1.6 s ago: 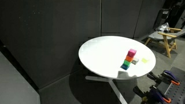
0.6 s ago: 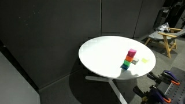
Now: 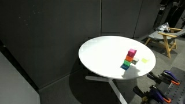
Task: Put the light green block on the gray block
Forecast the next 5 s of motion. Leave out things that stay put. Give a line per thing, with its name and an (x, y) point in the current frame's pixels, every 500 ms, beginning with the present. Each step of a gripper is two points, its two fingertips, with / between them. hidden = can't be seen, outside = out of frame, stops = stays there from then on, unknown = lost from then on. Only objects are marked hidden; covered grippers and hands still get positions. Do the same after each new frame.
gripper: (171, 16)/(161, 16) (168, 21)/(158, 21) (166, 28)/(156, 28) (163, 34)/(153, 34) (163, 37)/(153, 38) (163, 37)/(153, 38) (162, 40)/(152, 41) (160, 44)/(151, 45) (161, 49)/(151, 50) (160, 51)/(150, 52) (158, 53)/(149, 54)

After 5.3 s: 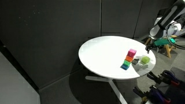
gripper: (157, 53)/(148, 53) (157, 52)/(148, 53) (155, 52)/(147, 53) (154, 53)/(146, 54) (153, 54)/(146, 55) (151, 55)/(144, 57) (150, 56)/(144, 58) (150, 57)/(144, 59) (149, 58)/(144, 60) (149, 59)/(145, 60) (149, 57)/(145, 58)

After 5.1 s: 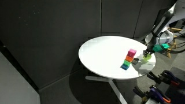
light green block: (147, 57) (147, 55) (145, 53) (144, 53) (141, 54) (140, 54) (138, 55) (137, 55) stops
gripper: (149, 56)/(145, 57) (149, 54)/(145, 55) (147, 53)/(144, 54) (145, 53)/(142, 54) (142, 54)/(140, 55) (141, 54)/(138, 55) (139, 54)/(137, 56) (138, 54)/(136, 56) stops

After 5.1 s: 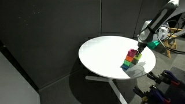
gripper: (139, 55)/(136, 57) (139, 55)/(136, 58) (141, 54)/(136, 58) (140, 53)/(136, 56) (140, 52)/(136, 55) (142, 49)/(138, 51) (145, 46)/(141, 49) (153, 44)/(149, 48) (154, 41)/(149, 44) (150, 41)/(145, 44) (147, 41)/(142, 46)

